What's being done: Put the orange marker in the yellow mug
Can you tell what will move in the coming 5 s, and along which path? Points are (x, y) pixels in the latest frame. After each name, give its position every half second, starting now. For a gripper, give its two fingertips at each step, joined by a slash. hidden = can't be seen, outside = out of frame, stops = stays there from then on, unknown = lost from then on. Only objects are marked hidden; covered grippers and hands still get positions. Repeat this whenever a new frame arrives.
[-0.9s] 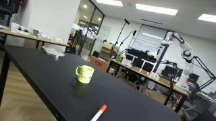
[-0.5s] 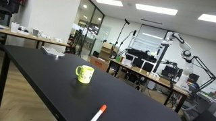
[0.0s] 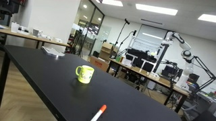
orange and white marker: (96, 116) (96, 116) (96, 116) (96, 116) (96, 116) (96, 116) (96, 116) (96, 117) (96, 115) (100, 101) (106, 74)
gripper: (100, 1)/outside (130, 26)/(111, 22) (143, 58)/(121, 50) (141, 73)/(120, 65) (135, 78)/(115, 70) (116, 100)/(99, 89) (111, 118)/(94, 104) outside/(91, 111) (94, 119)/(91, 115) (98, 106)/(97, 103) (104, 75)/(104, 72)

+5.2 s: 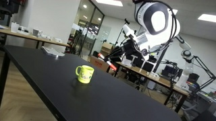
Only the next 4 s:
orange and white marker: (107, 62) (100, 44) (95, 43) (95, 43) (93, 46) (91, 52) (90, 59) (89, 66) (85, 71)
gripper: (105, 61)/(105, 60) (97, 42)/(98, 41) (93, 41)/(94, 40) (93, 41)/(94, 40) (90, 43)/(92, 42) (88, 50)/(90, 49) (89, 57)/(90, 56) (88, 63)/(90, 63) (89, 58)/(94, 56)

